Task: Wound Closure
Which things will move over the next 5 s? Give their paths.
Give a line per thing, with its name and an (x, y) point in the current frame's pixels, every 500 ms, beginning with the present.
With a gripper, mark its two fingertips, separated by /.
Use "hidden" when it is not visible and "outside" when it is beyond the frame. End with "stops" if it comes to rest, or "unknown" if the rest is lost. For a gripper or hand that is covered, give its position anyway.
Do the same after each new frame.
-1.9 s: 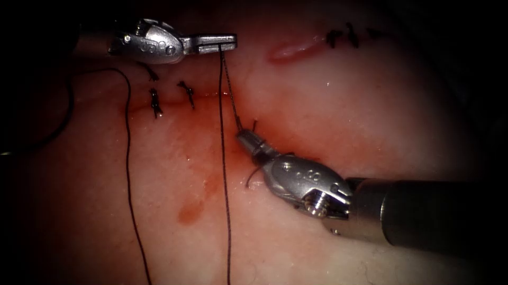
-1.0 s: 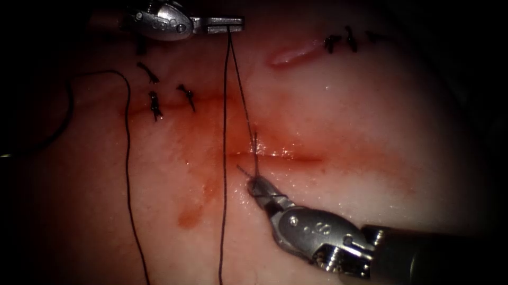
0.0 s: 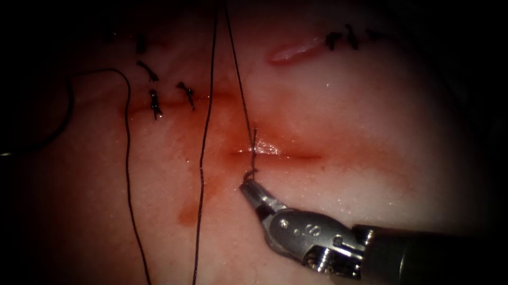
black suture thread: (179, 147) (181, 148) (183, 148) (186, 150) (188, 151) (199, 155) (210, 160) (216, 171) (219, 186) (221, 197) (219, 189)
short black thread end: (248, 177) (244, 175) (242, 175) (239, 187) (240, 190) (243, 193) (246, 197) stops
left gripper: outside outside outside outside outside outside (173, 70)/(173, 82) (188, 104)/(187, 116) (213, 161)/(211, 173) (230, 203)/(227, 216) (215, 182)/(213, 193)
right gripper: (248, 180)/(240, 187) (250, 179)/(242, 185) (250, 179)/(241, 185) (247, 191)/(239, 198) (253, 191)/(243, 200) (286, 175)/(274, 200) (320, 158)/(304, 200) (296, 148)/(283, 186) (234, 141)/(228, 163) (183, 131)/(182, 139) (181, 115)/(181, 125)

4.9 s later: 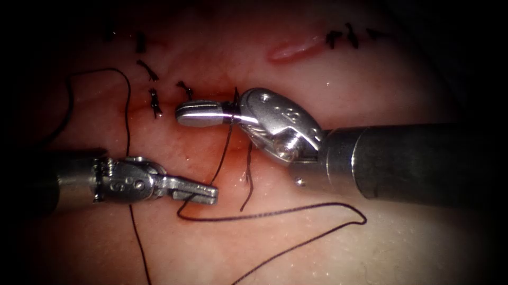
black suture thread: (219, 192) (220, 178) (220, 178) (220, 178) (219, 181) (217, 196) (200, 207) (186, 205) (176, 203) stops
curved suture needle: (48, 131) (48, 131) (48, 131) (48, 131) (48, 129) (52, 124) (63, 117) (68, 114) (70, 113) (73, 116) (75, 118)
short black thread end: (248, 198) (248, 198) (248, 197) (249, 197) (248, 193) (242, 177) (240, 156) (243, 141) (248, 129) (245, 126) (253, 117)
left gripper: (217, 191)/(215, 201) (206, 149)/(205, 158) (210, 148)/(209, 157) (214, 148)/(213, 156) (218, 160)/(216, 168) (221, 222)/(219, 232) outside outside outside outside outside
right gripper: (177, 108)/(177, 119) (198, 142)/(199, 152) (206, 161)/(220, 178) (214, 180)/(240, 203) (221, 192)/(254, 218) (228, 176)/(245, 191) (232, 154)/(239, 162) (235, 139)/(242, 147) (238, 127)/(245, 135) (235, 125)/(241, 132) (235, 108)/(248, 126)

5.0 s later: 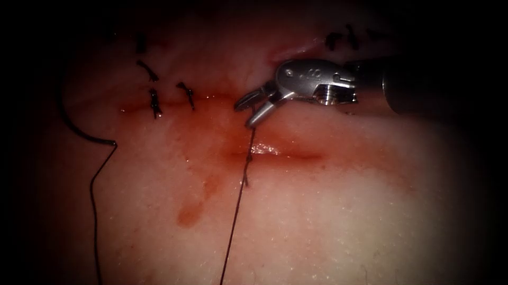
black suture thread: (173, 205) (163, 206) (175, 191) (231, 174) (235, 188) (243, 194) (251, 199) (251, 199) (241, 193) (229, 176) (217, 158)
short black thread end: (253, 117) (276, 116) (276, 116) (279, 116) (279, 116) (279, 116) (279, 116) (272, 120) (260, 127) (254, 139) (248, 152)
left gripper: outside (152, 264)/(148, 280) (215, 152)/(210, 169) (217, 89)/(214, 102) (227, 128)/(224, 139) (254, 140)/(250, 150) (280, 152)/(277, 162) (281, 154)/(277, 164) (245, 137)/(242, 147) outside outside
right gripper: (235, 108)/(248, 126) (279, 50)/(283, 90) (225, 107)/(224, 114) (220, 132)/(220, 141) (229, 125)/(227, 135) (261, 119)/(247, 130) (292, 113)/(268, 126) (282, 101)/(258, 108) (252, 117)/(247, 123) (247, 131)/(242, 137) (243, 144)/(237, 150)

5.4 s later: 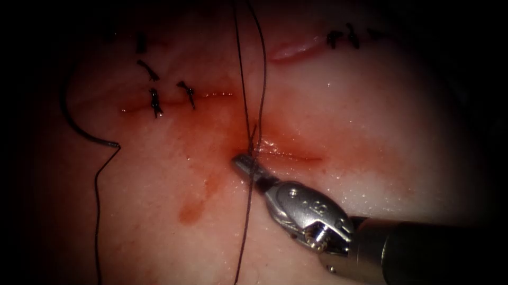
black suture thread: (208, 144) (216, 145) (225, 145) (233, 146) (237, 146) (241, 146) (244, 146) (249, 147) (264, 154) (308, 175) (309, 182)
short black thread end: (244, 162) (248, 164) (253, 167) (258, 169) (259, 172) stops
left gripper: outside outside outside (197, 2)/(196, 8) (211, 3)/(211, 9) (226, 5)/(226, 11) (233, 3)/(233, 14) (238, 4)/(238, 17) (264, 8)/(264, 22) (349, 20)/(348, 41) (330, 32)/(325, 79)
right gripper: (239, 155)/(233, 162) (249, 176)/(243, 183) (258, 197)/(253, 205) (268, 218)/(264, 226) (253, 164)/(243, 186) (239, 110)/(223, 147) (219, 98)/(203, 136) (226, 93)/(211, 132) (277, 87)/(265, 120) (399, 85)/(398, 89) outside

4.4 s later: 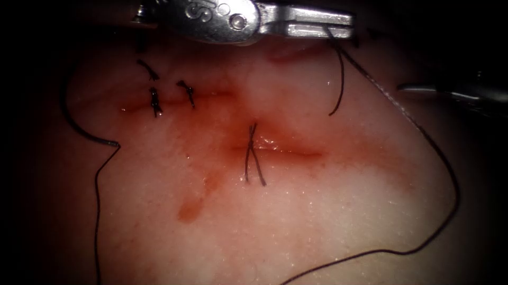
black suture thread: (308, 174) (308, 181) (309, 187) (310, 194) (312, 197) stops
short black thread end: (260, 173) (260, 173) (260, 173) (260, 173) (260, 173) (260, 173) (260, 173) (260, 173) (258, 171) (253, 165) (246, 162)
left gripper: (353, 17)/(352, 33) (334, 30)/(329, 71) (315, 42)/(306, 109) (296, 54)/(283, 146) (277, 99)/(265, 175) (262, 136)/(251, 199) (266, 144)/(259, 201) (273, 162)/(274, 197) (271, 166)/(272, 183) (262, 161)/(262, 169) (251, 157)/(251, 165)
right gripper: (399, 85)/(398, 89) outside outside outside outside outside outside (372, 42)/(374, 104) (359, 83)/(353, 138) (321, 120)/(314, 171) (260, 133)/(258, 181)

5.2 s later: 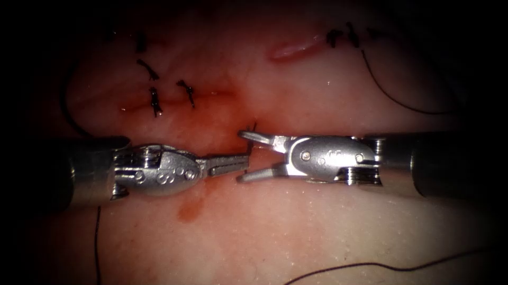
short black thread end: (245, 162) (247, 167) (250, 167) (250, 171) (224, 177) (117, 179) (64, 179) (64, 174) (57, 173) (57, 169) (57, 169)
left gripper: (248, 158)/(248, 166) (253, 165)/(253, 173) (257, 165)/(257, 173) (257, 168)/(257, 176) (232, 176)/(232, 183) (125, 179)/(126, 188) (68, 176)/(70, 192) (60, 172)/(66, 216) (11, 178)/(26, 222) (31, 139)/(45, 181) (75, 82)/(75, 127)
right gripper: (240, 134)/(237, 180) (224, 132)/(227, 175) (215, 128)/(218, 173) (207, 139)/(208, 161) (218, 140)/(216, 156) (289, 104)/(282, 153) (293, 102)/(285, 150) (286, 111)/(278, 157) (281, 115)/(273, 162) stops

